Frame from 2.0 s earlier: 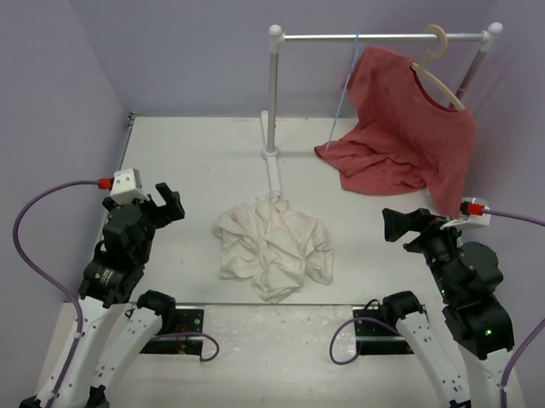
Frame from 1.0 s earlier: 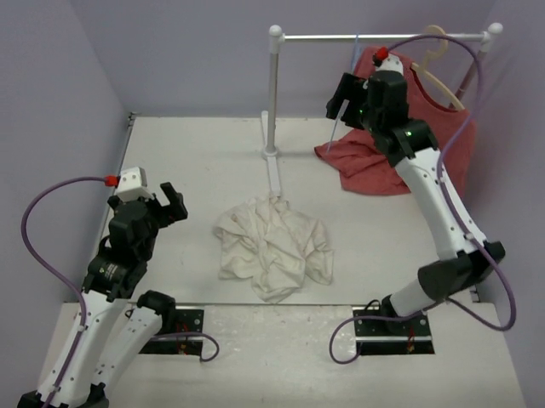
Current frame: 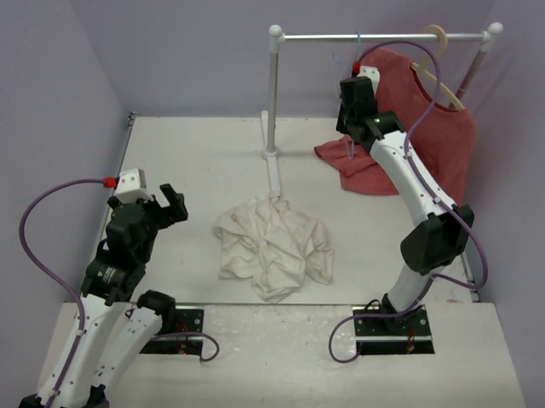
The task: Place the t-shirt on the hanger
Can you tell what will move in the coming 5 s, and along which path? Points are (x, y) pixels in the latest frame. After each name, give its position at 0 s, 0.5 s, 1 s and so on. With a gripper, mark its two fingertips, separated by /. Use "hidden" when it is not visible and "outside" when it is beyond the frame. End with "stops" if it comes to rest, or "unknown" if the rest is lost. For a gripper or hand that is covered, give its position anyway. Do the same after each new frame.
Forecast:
blue wire hanger: (347, 97) (350, 95) (353, 92) (368, 97) (374, 142) (381, 154) (378, 155) (373, 156) (373, 155) (373, 155) (340, 167)
robot's left gripper: (148, 202)/(181, 195) (150, 202)/(183, 195) (150, 202)/(183, 195) (160, 199)/(193, 195) (223, 207)/(253, 212) (265, 224)/(275, 227) (247, 221)/(247, 221) (252, 218)/(263, 220) (258, 214)/(272, 215) (265, 219)/(265, 219) (236, 202)/(236, 202)
robot's right gripper: (345, 123)/(351, 123) (347, 134)/(347, 134) (350, 129)/(350, 129) (363, 138)/(363, 138) (372, 196)/(373, 196) (379, 206)/(379, 206) (376, 207)/(376, 207) (373, 206)/(373, 206) (373, 206)/(373, 206) (372, 205)/(373, 205) (354, 213)/(354, 213)

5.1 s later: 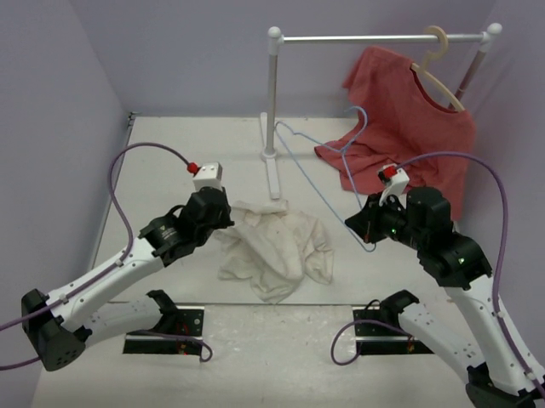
blue wire hanger: (334, 170) (312, 218) (341, 208) (350, 206) (344, 211) (341, 212) (332, 220) (315, 231) (308, 228) (312, 229) (297, 214)
robot's left gripper: (228, 208)/(228, 208) (227, 242)/(232, 242) (238, 227)/(255, 231) (238, 220)/(251, 228) (236, 225)/(250, 235) (236, 222)/(242, 226) (238, 208)/(238, 208) (254, 193)/(254, 193) (254, 192)/(254, 192) (252, 191)/(252, 191) (258, 192)/(258, 192)
robot's right gripper: (346, 221)/(346, 221) (332, 270)/(333, 270) (356, 255)/(356, 255) (362, 255)/(362, 255) (358, 258)/(358, 258) (356, 258)/(356, 258) (351, 265)/(351, 265) (334, 283)/(334, 283) (328, 269)/(328, 269) (335, 275)/(335, 275) (318, 252)/(318, 252)

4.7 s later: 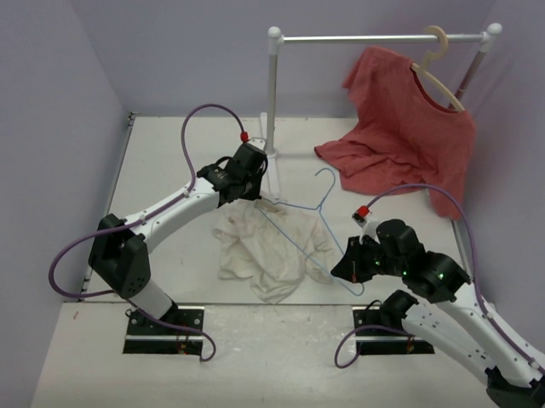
blue wire hanger: (313, 229) (286, 205) (276, 185) (302, 171) (316, 166) (304, 168) (278, 173) (250, 178) (251, 182) (250, 184) (260, 182)
white t-shirt: (271, 246) (266, 241) (249, 214) (266, 194) (274, 194) (271, 205) (260, 212) (247, 219) (242, 214) stops
robot's left gripper: (254, 192)/(254, 192) (257, 189)/(257, 189) (261, 164)/(261, 164) (242, 168)/(242, 168) (248, 186)/(248, 186) (269, 237)/(269, 237) (275, 212)/(275, 212) (272, 175)/(272, 175) (231, 191)/(231, 191) (262, 205)/(263, 205) (188, 168)/(225, 177)
robot's right gripper: (332, 272)/(332, 272) (305, 246)/(305, 246) (291, 225)/(291, 225) (309, 203)/(309, 203) (324, 217)/(324, 217) (335, 198)/(336, 198) (282, 222)/(283, 222) (265, 215)/(265, 214) (279, 224)/(279, 224) (273, 224)/(273, 224) (286, 215)/(287, 215)

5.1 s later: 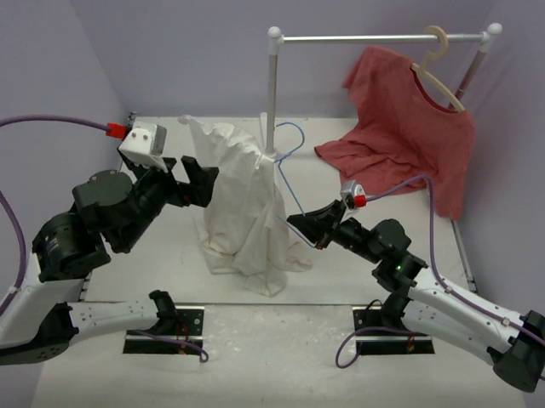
blue wire hanger: (264, 181) (278, 203) (283, 212) (276, 215) (241, 196) (243, 204) (245, 209) (237, 209) (232, 209) (233, 215) (250, 228)
white t-shirt: (244, 209) (245, 227) (246, 235) (245, 243) (234, 242) (235, 247) (235, 251) (229, 249) (225, 252) (230, 252) (251, 247)
robot's left gripper: (180, 160)/(219, 170) (246, 160)/(263, 199) (275, 190)/(275, 194) (272, 204)/(272, 204) (224, 189)/(225, 189) (227, 200)/(228, 201) (234, 207)/(234, 207) (223, 205)/(224, 205) (220, 209)/(220, 209) (218, 211)/(218, 211) (233, 226)/(233, 226)
robot's right gripper: (288, 218)/(288, 218) (307, 237)/(308, 236) (313, 243)/(314, 243) (306, 238)/(315, 218) (328, 210)/(349, 204) (268, 230)/(276, 227) (225, 237)/(240, 235) (247, 233)/(261, 233) (242, 223)/(256, 223) (280, 225)/(280, 225) (335, 201)/(336, 201)

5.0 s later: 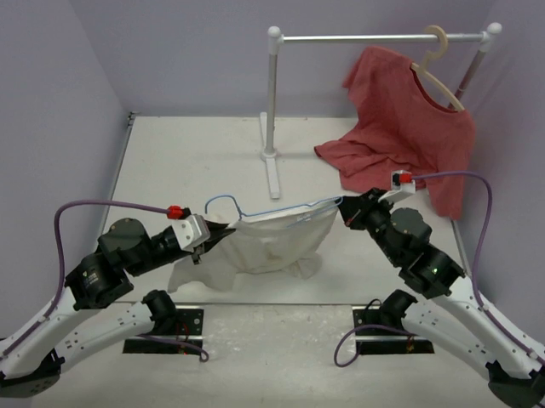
blue wire hanger: (251, 229) (257, 220) (262, 214) (258, 203) (253, 198) (260, 197) (261, 199) (251, 190) (248, 186) (255, 189) (260, 189)
white t-shirt: (253, 247) (262, 239) (276, 232) (275, 231) (275, 227) (279, 223) (278, 224) (274, 224) (279, 219) (274, 214) (276, 221)
robot's left gripper: (235, 227)/(235, 227) (236, 215)/(236, 215) (239, 207)/(239, 208) (231, 190)/(231, 191) (230, 193)/(231, 193) (239, 193)/(240, 193) (236, 194)/(236, 194) (222, 179)/(223, 180) (222, 176)/(222, 176) (227, 182)/(227, 182) (240, 180)/(241, 180)
robot's right gripper: (337, 197)/(337, 197) (346, 199)/(346, 199) (354, 188)/(354, 188) (346, 200)/(347, 200) (339, 190)/(339, 191) (338, 174)/(339, 174) (330, 173)/(330, 173) (342, 195)/(343, 195) (338, 170)/(338, 170) (325, 161)/(325, 161) (286, 179)/(287, 179)

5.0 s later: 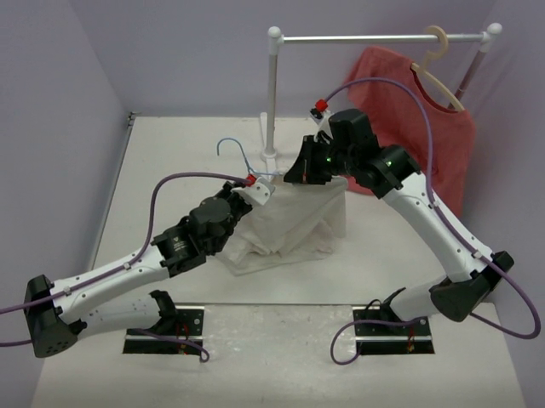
blue wire hanger: (261, 189) (260, 186) (268, 193) (278, 197) (285, 198) (287, 196) (265, 185) (264, 192) (274, 198) (285, 196) (304, 187)
white t-shirt: (276, 221) (257, 220) (260, 223) (268, 226) (274, 226) (277, 225) (264, 217) (260, 225) (262, 231) (268, 230) (284, 218)
robot's left gripper: (241, 180)/(242, 180) (263, 168)/(263, 168) (268, 184)/(268, 185) (273, 186)/(273, 187) (279, 190)/(280, 190) (279, 189)/(279, 189) (254, 176)/(255, 178) (257, 184)/(258, 184) (270, 193)/(270, 193) (256, 186)/(265, 199) (232, 180)/(253, 201)
robot's right gripper: (286, 179)/(286, 179) (272, 172)/(274, 172) (293, 195)/(305, 190) (300, 174)/(316, 164) (286, 160)/(301, 151) (298, 149)/(298, 149) (318, 143)/(319, 143) (307, 146)/(320, 140) (279, 163)/(289, 156) (302, 154)/(302, 154) (324, 147)/(324, 147)

